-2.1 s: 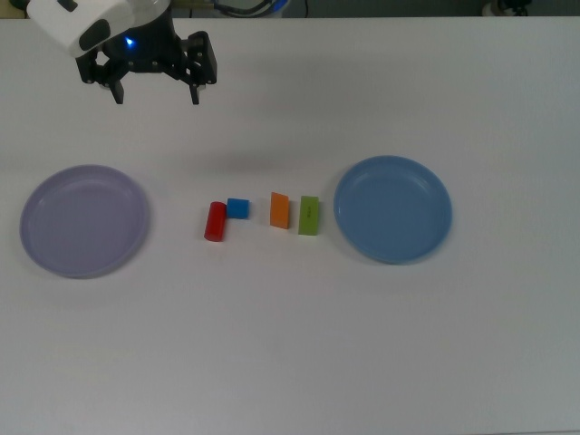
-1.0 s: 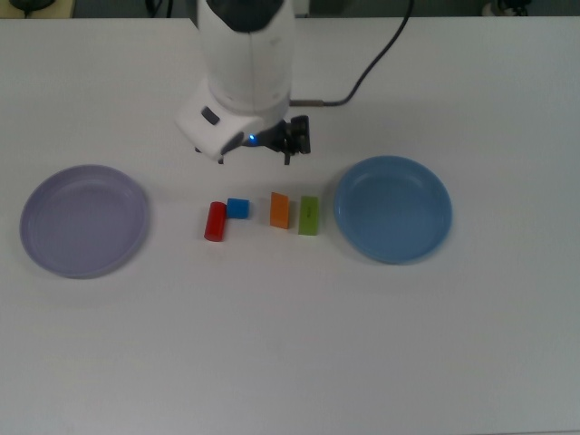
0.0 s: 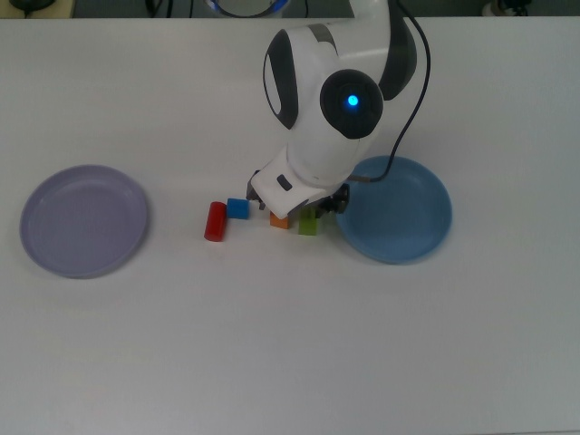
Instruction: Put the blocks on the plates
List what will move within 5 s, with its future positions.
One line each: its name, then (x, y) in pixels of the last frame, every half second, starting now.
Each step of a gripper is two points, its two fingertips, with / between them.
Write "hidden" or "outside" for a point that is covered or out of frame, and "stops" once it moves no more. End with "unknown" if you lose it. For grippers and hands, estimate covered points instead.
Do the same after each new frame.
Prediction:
orange block: (280, 210) (280, 210) (280, 210) (280, 211) (280, 212) (283, 211) (311, 203) (380, 196) (392, 212) (391, 211) (387, 210)
green block: (309, 216) (309, 216) (308, 216) (305, 216) (299, 216) (301, 214) (330, 206) (400, 197) (411, 213) stops
gripper: (264, 205)/(316, 213) (269, 207)/(317, 214) (271, 208)/(319, 215) (267, 213)/(314, 219) (270, 216)/(304, 220) (270, 216)/(304, 221) (290, 206)/(328, 210) (372, 199)/(406, 198) (384, 217)/(416, 215) (367, 206)/(415, 206) (241, 197)/(294, 212)

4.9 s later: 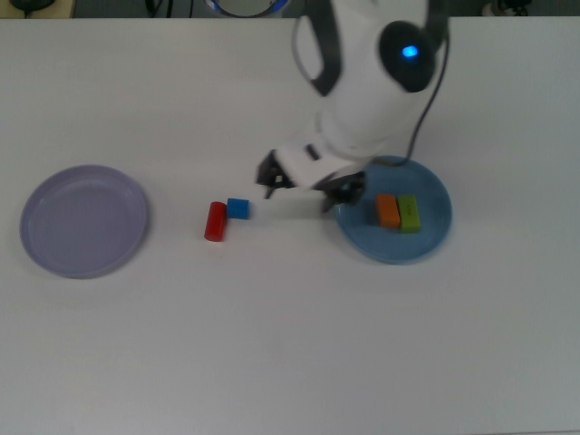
red cylinder block: (216, 222) (216, 222) (216, 222) (211, 222) (191, 220) (109, 211) (86, 227) (89, 232) (96, 233) (112, 240) (112, 239)
gripper: (272, 195)/(325, 207) (184, 200)/(235, 218) (180, 210)/(227, 225) (197, 218)/(216, 224) (189, 220)/(206, 226) (100, 206)/(119, 215) (78, 222)/(96, 231) (72, 217)/(113, 235) (156, 207)/(211, 220) (223, 197)/(274, 204) (224, 198)/(269, 204)

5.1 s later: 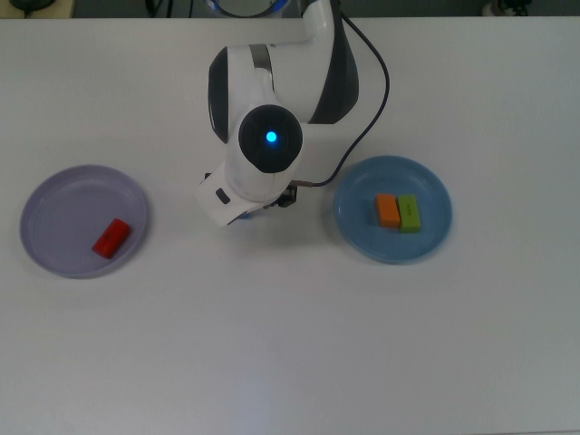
blue cube block: (238, 208) (236, 209) (187, 207) (82, 186) (86, 196) stops
gripper: (227, 198)/(266, 204) (233, 201)/(254, 204) (174, 198)/(197, 203) (76, 176)/(99, 183) (79, 185)/(101, 192) (70, 185)/(107, 197) (48, 141)/(108, 160) (83, 100)/(151, 115) (87, 103)/(154, 117) (96, 115)/(162, 128) (107, 119)/(173, 130)

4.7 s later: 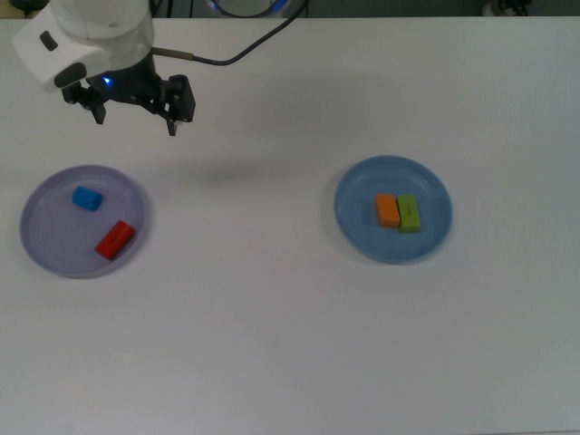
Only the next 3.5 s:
gripper: (105, 119)/(171, 130) (107, 119)/(173, 130) (107, 132)/(172, 141) (119, 136)/(182, 143) (140, 140)/(204, 145) stops

